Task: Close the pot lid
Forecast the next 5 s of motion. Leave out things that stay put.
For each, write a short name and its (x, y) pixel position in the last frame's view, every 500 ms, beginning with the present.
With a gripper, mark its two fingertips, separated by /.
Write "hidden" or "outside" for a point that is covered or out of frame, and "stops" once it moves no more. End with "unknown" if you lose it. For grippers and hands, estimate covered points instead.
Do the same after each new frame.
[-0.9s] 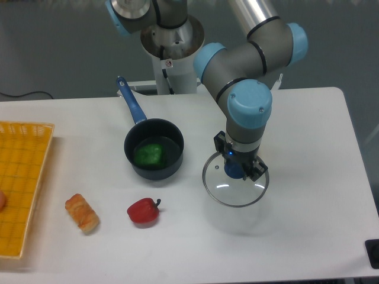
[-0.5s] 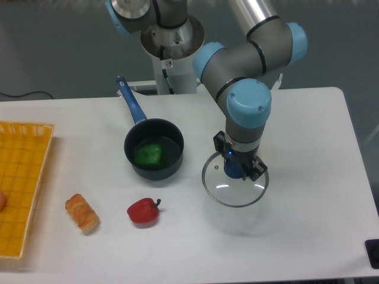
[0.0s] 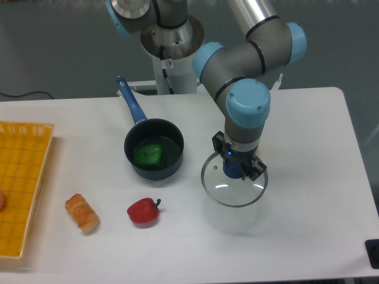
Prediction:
glass lid with blue knob: (234, 179) (218, 176) (200, 170) (177, 159) (163, 150) (157, 145) (156, 144) stops
gripper: (244, 176)/(230, 165) (230, 177)/(215, 166) (208, 168)/(195, 156) (180, 162)/(167, 150) (166, 149)/(155, 137) (161, 146)/(151, 134) (161, 144)/(151, 132) (161, 144)/(151, 131) (160, 144)/(151, 131) stops

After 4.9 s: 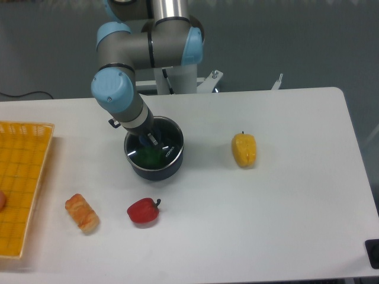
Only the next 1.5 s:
gripper: (158, 145)/(147, 131) (159, 145)/(148, 130) (160, 147)/(146, 128) (162, 152)/(144, 129)

